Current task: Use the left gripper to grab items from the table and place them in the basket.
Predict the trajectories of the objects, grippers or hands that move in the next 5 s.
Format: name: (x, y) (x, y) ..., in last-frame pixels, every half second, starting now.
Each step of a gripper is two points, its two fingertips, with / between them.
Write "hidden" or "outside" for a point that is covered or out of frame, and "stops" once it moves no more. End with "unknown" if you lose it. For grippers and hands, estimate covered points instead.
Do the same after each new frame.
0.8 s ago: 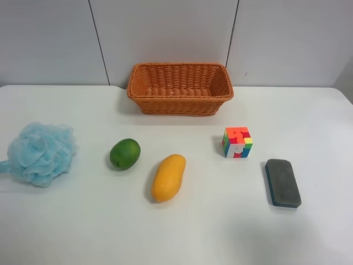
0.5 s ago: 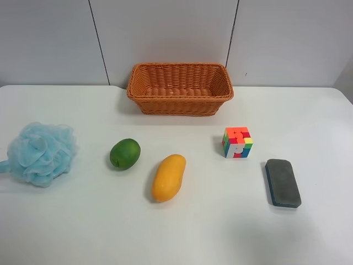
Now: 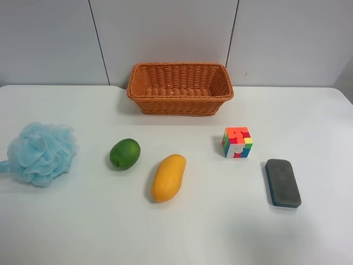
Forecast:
green lime: (125, 154) (125, 154) (125, 154) (125, 154) (125, 154) (126, 155) (128, 143) (130, 111) (159, 39) (173, 76) (177, 84)
black robot gripper: outside outside outside (89, 130)/(122, 142) (103, 143)/(134, 154) (116, 154)/(142, 164) (119, 143)/(143, 152) (122, 111)/(146, 119) (152, 38)/(175, 45) (168, 75)/(186, 81) (169, 80)/(191, 86)

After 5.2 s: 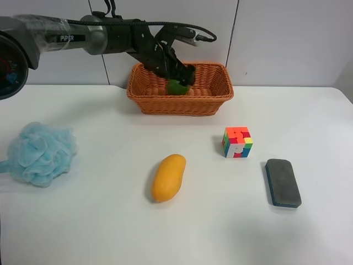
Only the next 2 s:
green lime: (178, 86) (197, 81) (206, 92) (207, 95) (207, 96)
black robot gripper: (169, 79)/(192, 86) (167, 73)/(191, 81) (110, 25)/(149, 46) outside outside

